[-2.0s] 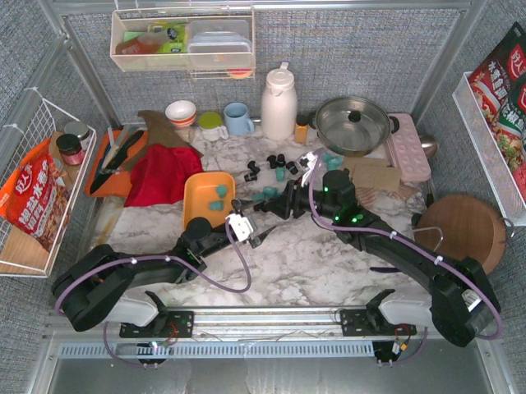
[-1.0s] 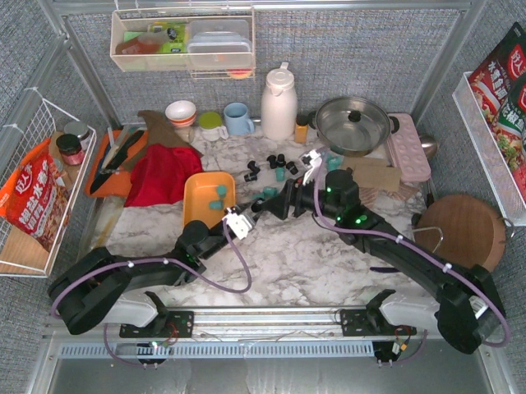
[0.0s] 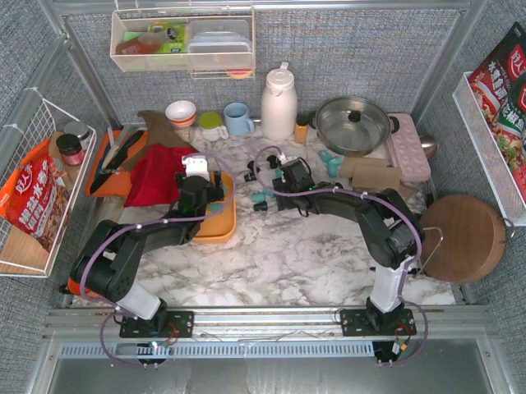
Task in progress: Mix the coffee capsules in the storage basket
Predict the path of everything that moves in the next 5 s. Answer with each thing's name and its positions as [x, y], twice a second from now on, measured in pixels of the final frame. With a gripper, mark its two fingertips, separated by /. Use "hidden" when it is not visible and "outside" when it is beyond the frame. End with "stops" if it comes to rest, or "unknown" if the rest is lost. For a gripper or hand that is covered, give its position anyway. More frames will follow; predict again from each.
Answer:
teal coffee capsule: [277, 198] [277, 198] [275, 199] [265, 206] [261, 209] [253, 203] [233, 186] hidden hidden hidden hidden
robot's left gripper: [193, 183]/[219, 181] [210, 173]/[236, 181] [247, 192]/[264, 215] [259, 199]/[273, 227] [261, 202]/[273, 225] [259, 202]/[268, 216] [218, 180]/[232, 185] [195, 186]/[221, 183] [197, 176]/[223, 170] [197, 178]/[223, 173] [235, 190]/[255, 203]
robot's right gripper: [278, 203]/[290, 199] [279, 201]/[285, 199] [279, 202]/[285, 200] [265, 211]/[271, 209] [258, 218]/[263, 215] [257, 216]/[269, 209] [272, 200]/[288, 192] [257, 207]/[276, 200] [252, 208]/[270, 201] [257, 207]/[269, 202] [266, 195]/[278, 190]

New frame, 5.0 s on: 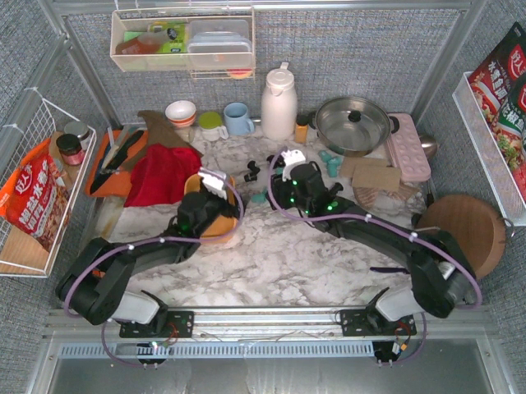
black coffee capsule: hidden [260, 206] [253, 205] [236, 185] hidden hidden hidden hidden hidden hidden hidden
robot's left gripper: [229, 187]/[251, 196] [251, 193]/[267, 213] [260, 201]/[266, 212] [251, 192]/[257, 199] [200, 181]/[215, 181] [190, 184]/[216, 177] [191, 181]/[218, 176] [194, 181]/[220, 177] [235, 183]/[254, 196] [255, 192]/[268, 213] [258, 197]/[265, 209]
robot's right gripper: [266, 194]/[279, 189] [257, 207]/[267, 201] [254, 207]/[263, 203] [264, 199]/[280, 192] [267, 193]/[284, 186] [250, 201]/[268, 194] [251, 198]/[267, 192] [255, 196]/[267, 192] [261, 189]/[273, 183] [253, 201]/[263, 195] [251, 203]/[261, 197]

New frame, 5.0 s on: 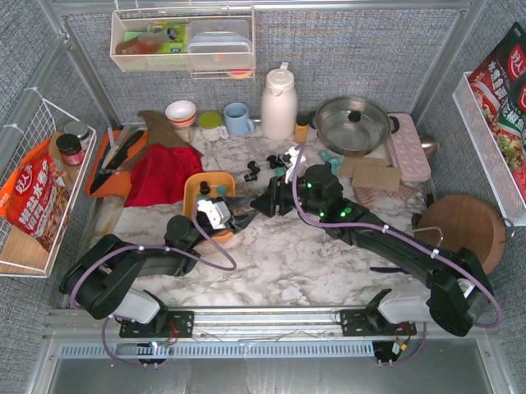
teal coffee capsule: [254, 201] [248, 191] hidden hidden hidden hidden hidden hidden [215, 198] stops
robot's left gripper: [259, 198]/[264, 208] [251, 190]/[257, 198] [208, 180]/[218, 181] [191, 186]/[217, 181] [191, 183]/[217, 177] [192, 182]/[219, 178] [233, 182]/[253, 195] [255, 191]/[269, 214] [257, 194]/[269, 216] [259, 198]/[267, 212] [260, 200]/[264, 208]
robot's right gripper: [251, 203]/[261, 197] [262, 192]/[278, 188] [272, 186]/[291, 181] [262, 184]/[282, 185] [261, 187]/[279, 187] [264, 190]/[278, 189] [264, 183]/[277, 181] [258, 199]/[267, 194] [253, 201]/[261, 197] [250, 203]/[257, 200] [249, 204]/[259, 198]

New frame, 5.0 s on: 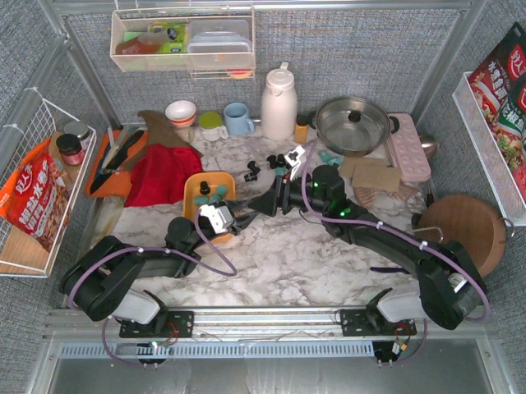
teal coffee capsule: hidden [236, 185] hidden [224, 205] hidden hidden hidden hidden hidden hidden hidden
teal coffee capsule: hidden hidden [293, 185] hidden hidden [283, 185] [264, 193] [259, 199] [256, 199] [255, 201] [249, 197]
robot's left gripper: [260, 200]/[264, 208] [241, 185]/[248, 191] [206, 185]/[222, 185] [200, 181]/[225, 180] [213, 179]/[237, 185] [243, 187]/[263, 205] [258, 192]/[272, 217] [254, 191]/[271, 215] [258, 195]/[270, 216] [258, 198]/[266, 211] [255, 194]/[265, 208]
robot's right gripper: [249, 204]/[258, 199] [267, 189]/[285, 182] [288, 185]/[306, 181] [286, 186]/[300, 184] [287, 187]/[296, 186] [283, 188]/[291, 186] [265, 199]/[271, 195] [258, 207]/[264, 203] [255, 208]/[261, 204] [253, 209]/[259, 205] [259, 206]/[274, 195]

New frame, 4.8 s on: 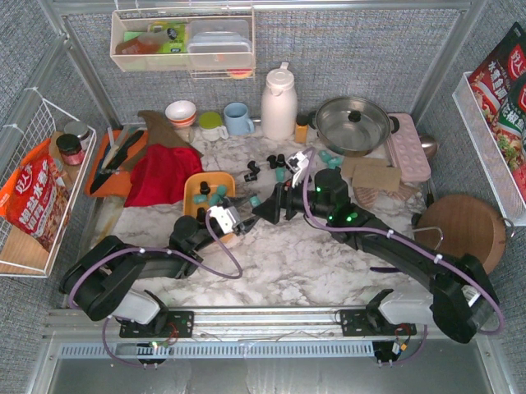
teal coffee capsule: [255, 201] [237, 193] [219, 205] [212, 209] [212, 209] [212, 209] [212, 209] hidden hidden [212, 209] [212, 209]
teal coffee capsule: [279, 174] [279, 174] [279, 174] [279, 174] [279, 174] hidden hidden [286, 181] [283, 189] [278, 197] [267, 200]
robot's left gripper: [257, 196]/[267, 211] [229, 183]/[243, 190] [189, 190]/[215, 183] [194, 171]/[221, 164] [199, 170]/[226, 165] [204, 172]/[231, 169] [206, 172]/[232, 169] [222, 172]/[247, 175] [242, 186]/[264, 201] [253, 192]/[271, 216] [256, 195]/[274, 221]
robot's right gripper: [253, 210]/[265, 201] [279, 195]/[304, 184] [288, 189]/[312, 185] [274, 175]/[288, 173] [278, 169]/[288, 168] [277, 174]/[286, 173] [280, 175]/[286, 175] [285, 175]/[291, 175] [284, 193]/[289, 191] [276, 203]/[281, 200] [266, 205]/[271, 202]

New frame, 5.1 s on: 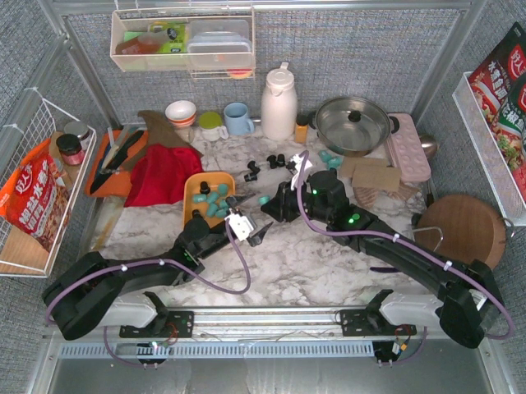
teal coffee capsule: [264, 200] [261, 205] [255, 209] [238, 188] hidden hidden hidden hidden hidden hidden hidden
robot's left gripper: [256, 195]/[273, 222] [254, 196]/[271, 220] [259, 202]/[268, 216] [242, 186]/[256, 197] [206, 180]/[221, 180] [208, 187]/[229, 184] [208, 185]/[231, 181] [207, 182]/[230, 177] [207, 182]/[230, 177] [213, 181]/[235, 180] [247, 186]/[264, 202]
robot's right gripper: [263, 207]/[267, 204] [258, 212]/[263, 209] [254, 215]/[258, 212] [271, 199]/[283, 194] [326, 166]/[339, 166] [327, 158]/[337, 159] [328, 165]/[340, 167] [322, 168]/[332, 171] [322, 167]/[329, 169] [320, 171]/[326, 172] [285, 179]/[291, 179]

